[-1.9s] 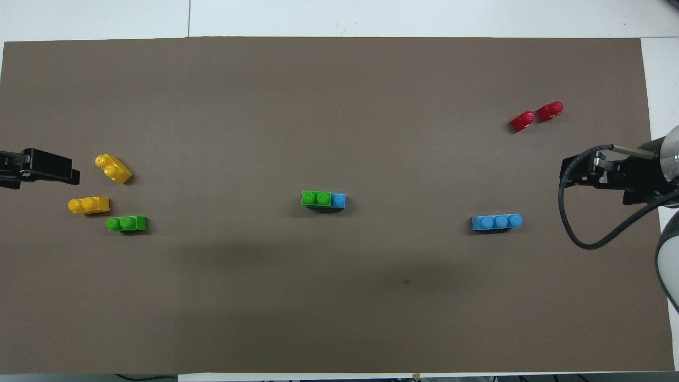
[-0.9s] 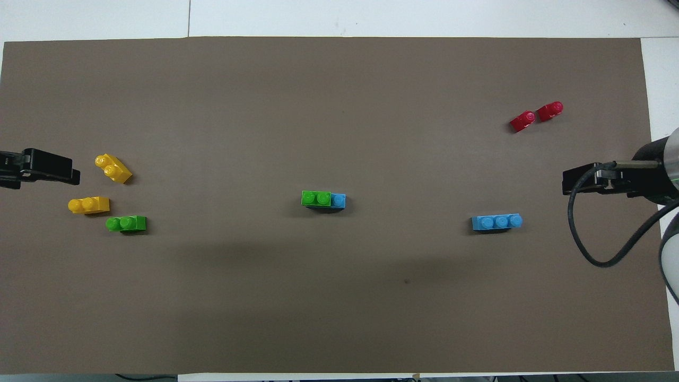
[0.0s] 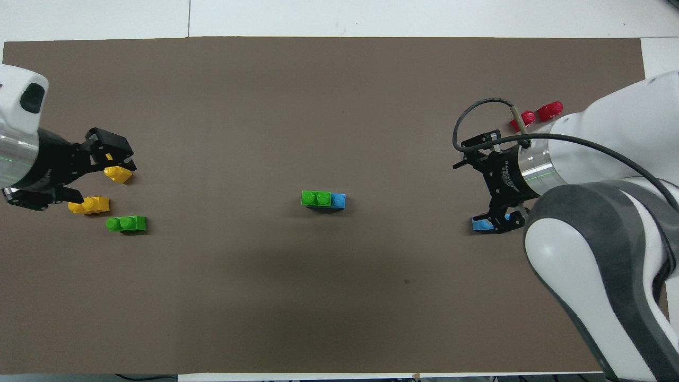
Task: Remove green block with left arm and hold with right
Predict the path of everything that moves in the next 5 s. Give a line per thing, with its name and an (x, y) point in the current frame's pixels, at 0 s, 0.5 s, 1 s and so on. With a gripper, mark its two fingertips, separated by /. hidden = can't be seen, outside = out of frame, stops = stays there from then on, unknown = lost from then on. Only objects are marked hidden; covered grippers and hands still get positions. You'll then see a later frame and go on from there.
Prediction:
robot's left gripper: (125, 165)/(75, 194) (186, 168)/(164, 217) (229, 180)/(223, 229) (271, 182)/(275, 226) (284, 175)/(291, 216) (289, 176)/(296, 215) (301, 182)/(308, 220) (306, 185)/(313, 223) (306, 185)/(313, 223) (306, 187)/(313, 222) (310, 198)/(313, 213)
robot's right gripper: (481, 215)/(461, 168) (418, 212)/(408, 167) (370, 212)/(369, 168) (360, 224)/(360, 183) (357, 227)/(357, 187) (343, 226)/(344, 189) (342, 223)/(343, 186) (342, 220)/(342, 188) (339, 211)/(338, 197) stops

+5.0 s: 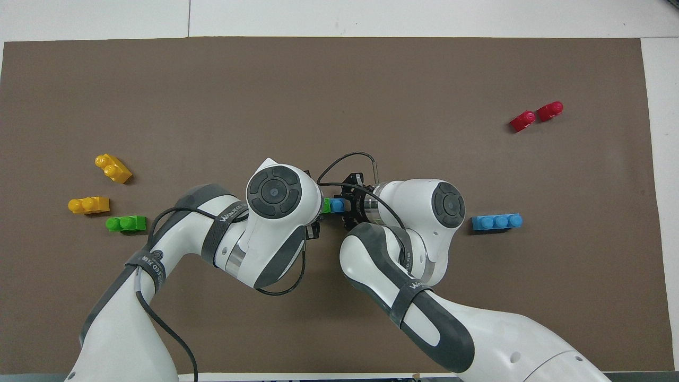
green block: (316, 206) (311, 207) (267, 197) (200, 184) (171, 192) stops
long blue block: (324, 206) (325, 204) (338, 196) (383, 174) (444, 165) (475, 171) (484, 178) stops
robot's left gripper: (310, 198)/(313, 213) (308, 199)/(310, 213) (266, 190)/(266, 206) (187, 172)/(182, 187) (167, 183)/(160, 196) (172, 185)/(164, 196) (174, 182)/(161, 199) (154, 156)/(125, 186) (120, 150)/(81, 181) (89, 182)/(37, 200) (78, 197)/(22, 203)
robot's right gripper: (339, 211)/(338, 197) (340, 210)/(339, 196) (345, 205)/(344, 191) (401, 177)/(399, 163) (474, 174)/(473, 160) (489, 179)/(487, 165) (494, 185)/(492, 171) (497, 186)/(494, 171) (513, 185)/(506, 147) (573, 167)/(552, 126) (641, 156)/(596, 130)

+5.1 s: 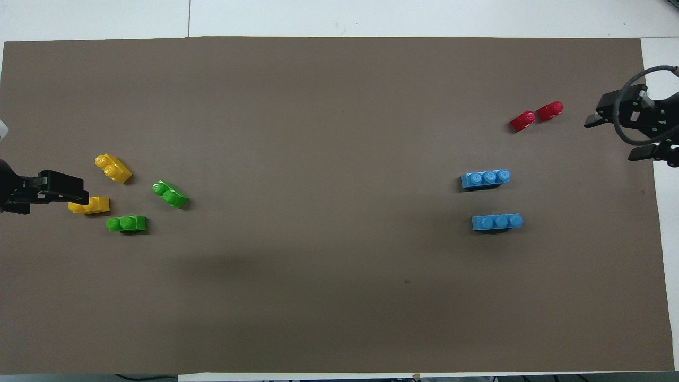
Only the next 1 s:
robot's right gripper: (650, 159)/(601, 138) (671, 180)/(609, 182) (665, 178)/(602, 181)

